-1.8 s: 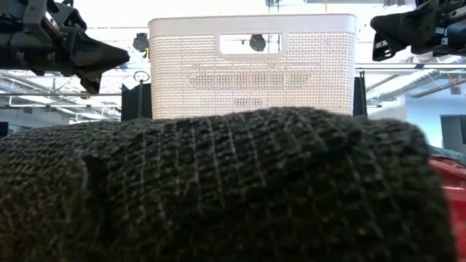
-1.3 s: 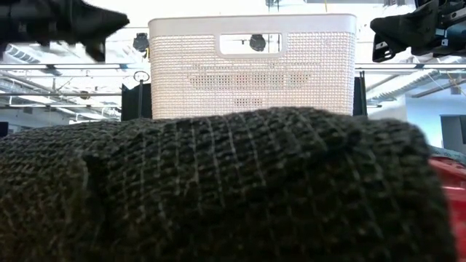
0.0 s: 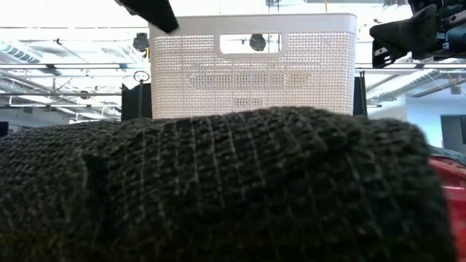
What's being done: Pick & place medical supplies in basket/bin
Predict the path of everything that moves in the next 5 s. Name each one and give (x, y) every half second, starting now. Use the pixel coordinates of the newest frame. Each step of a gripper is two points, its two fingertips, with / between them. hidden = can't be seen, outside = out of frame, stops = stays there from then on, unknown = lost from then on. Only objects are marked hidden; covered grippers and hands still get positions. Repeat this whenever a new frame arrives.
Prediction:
robot's left gripper: (175, 30)/(154, 0) (201, 120)/(183, 109) (195, 163)/(166, 156) (184, 181)/(169, 179) outside outside (117, 19)/(115, 15) (178, 7)/(178, 5) (223, 104)/(225, 104) (225, 144)/(227, 143) (231, 109)/(236, 107)

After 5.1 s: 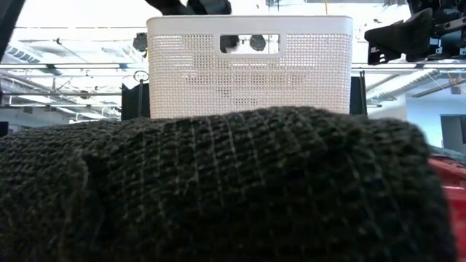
red plastic case: (450, 204) (450, 204) (450, 204) (450, 204) (450, 204) (450, 204) (450, 204) (450, 204) (450, 204) (451, 203) (450, 180)
robot's left gripper: (229, 93)/(234, 89) (161, 12)/(160, 11) (125, 48)/(125, 48) (125, 71)/(125, 71) (126, 71)/(126, 71) (126, 72)/(125, 71) (126, 73)/(125, 72) (126, 74)/(125, 72) stops
robot's right gripper: (365, 40)/(365, 40) (365, 40)/(365, 40) (364, 35)/(364, 35) (364, 27)/(364, 27) outside outside outside outside/(381, 112) outside/(369, 194) outside/(382, 225) (416, 169)/(377, 166)

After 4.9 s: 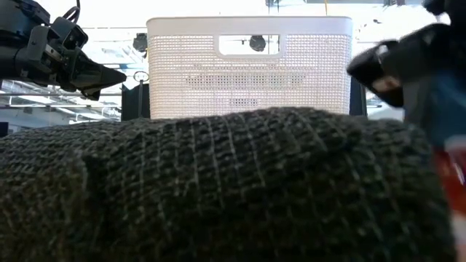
red plastic case: (450, 180) hidden hidden hidden hidden hidden (253, 52) hidden hidden hidden hidden
robot's left gripper: (126, 77)/(125, 76) (126, 77)/(125, 77) (125, 82)/(124, 81) (126, 85)/(125, 84) (127, 86)/(126, 85) (127, 85)/(126, 85) (127, 86)/(126, 85) (126, 91)/(125, 91) stops
robot's right gripper: (433, 228)/(389, 213) outside outside outside outside outside (270, 21)/(271, 23) (267, 92)/(267, 92) (281, 131)/(280, 131) (272, 152)/(272, 152) (274, 152)/(275, 152)

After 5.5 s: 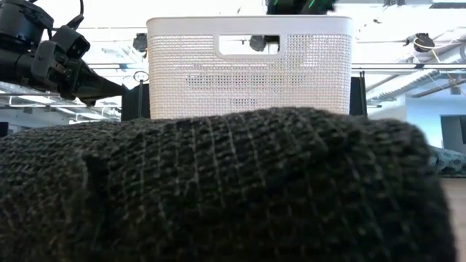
dark woven bandage roll: (222, 189) (222, 189) (222, 189) (222, 189) (222, 189) (222, 189) (222, 189) (222, 189) (224, 188) (207, 157) hidden
robot's left gripper: (126, 90)/(126, 89) (126, 90)/(126, 89) (126, 90)/(126, 89) (126, 91)/(126, 90) (125, 93)/(125, 92) outside outside (175, 67)/outside (180, 184)/outside (164, 182)/(124, 176) outside
robot's right gripper: (276, 90)/(277, 93) outside (367, 2)/(367, 2) (373, 27)/(373, 27) (375, 26)/(375, 26) (375, 25)/(374, 25) (374, 27)/(374, 27) (374, 27)/(374, 27) (363, 40)/(363, 40) stops

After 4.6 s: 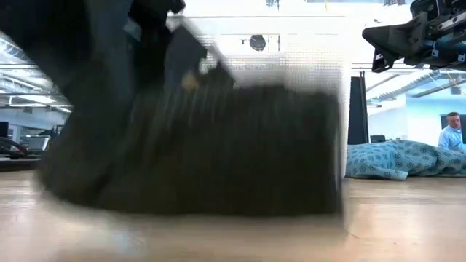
dark woven bandage roll: (204, 151) hidden hidden (146, 23) (210, 13) hidden hidden hidden hidden hidden hidden
robot's left gripper: (163, 152)/(136, 146) outside (124, 6)/(121, 1) (121, 27)/(120, 22) outside (241, 88)/(243, 87) (234, 127)/(236, 127) (229, 144)/(231, 145) (226, 114)/(230, 117) (185, 20)/(182, 15) (133, 26)/(132, 26)
robot's right gripper: (363, 41)/(363, 41) (366, 39)/(366, 39) (367, 37)/(367, 37) (368, 34)/(368, 34) (368, 29)/(368, 29) (367, 34)/(367, 34) (367, 42)/(367, 42) (367, 42)/(367, 42) (367, 43)/(367, 43) (367, 45)/(367, 45) (367, 37)/(367, 37)

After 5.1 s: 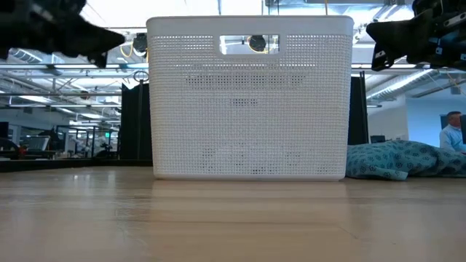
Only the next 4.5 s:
robot's left gripper: (124, 36)/(124, 36) (113, 59)/(113, 58) (113, 66)/(113, 66) (119, 75)/(118, 74) stops
robot's right gripper: (367, 37)/(367, 37) (367, 40)/(367, 40) (368, 36)/(368, 36) (364, 54)/(364, 54) stops

